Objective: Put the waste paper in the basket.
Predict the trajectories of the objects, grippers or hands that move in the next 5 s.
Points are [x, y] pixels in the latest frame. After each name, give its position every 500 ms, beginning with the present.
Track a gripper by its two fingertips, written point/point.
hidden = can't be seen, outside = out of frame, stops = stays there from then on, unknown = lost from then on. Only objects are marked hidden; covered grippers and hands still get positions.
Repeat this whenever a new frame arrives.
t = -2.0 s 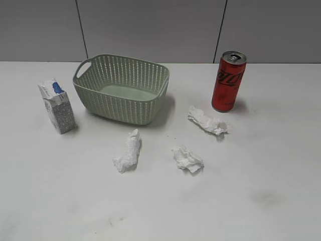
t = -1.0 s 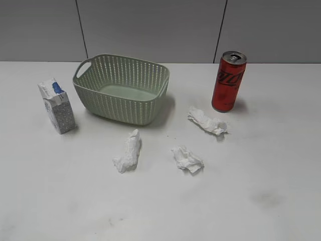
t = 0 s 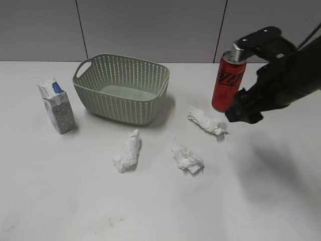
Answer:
crumpled white tissue: [208, 122] [208, 122] [208, 122] [207, 123] [185, 72] [154, 17] [116, 39] [125, 93] stops
robot's right gripper: [233, 115]/[255, 102] [203, 112]/[222, 100] [201, 129]/[218, 118] [209, 131]/[211, 130] [212, 111]/[214, 110] [163, 27]/[165, 26] [117, 49]/[118, 48] [107, 70]/[132, 58] [120, 87]/[146, 76] [164, 151]/[187, 137] [172, 171]/[193, 157]

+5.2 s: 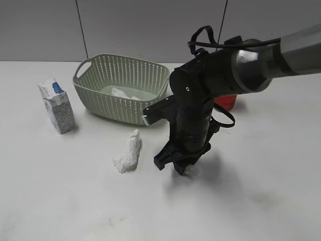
crumpled white tissue wad: [188, 163] [169, 113] [127, 31] [113, 55] [113, 92] stops
robot's left gripper: outside outside outside outside outside outside outside outside outside outside outside/[2, 119]
robot's right gripper: [177, 169]/[190, 160] [179, 131]/[179, 131] [116, 9]/[116, 9] [103, 55]/[111, 52] [92, 52]/[119, 41] [148, 54]/[173, 42] [271, 77]/[298, 69] [312, 80]/outside outside outside outside

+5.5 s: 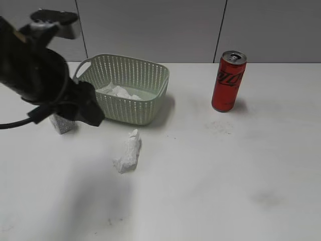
long twisted white tissue: [128, 152] [128, 152] [124, 152] [123, 117] [134, 48] [140, 61] [138, 93] stops
robot's left gripper: [74, 112]/[98, 126] [116, 140]/[139, 154] [122, 150]/[142, 162] [127, 138]/[129, 139] [148, 31]/[150, 31] [142, 55]/[152, 60] [102, 37]/[130, 45] [7, 17]/[41, 20] outside outside outside

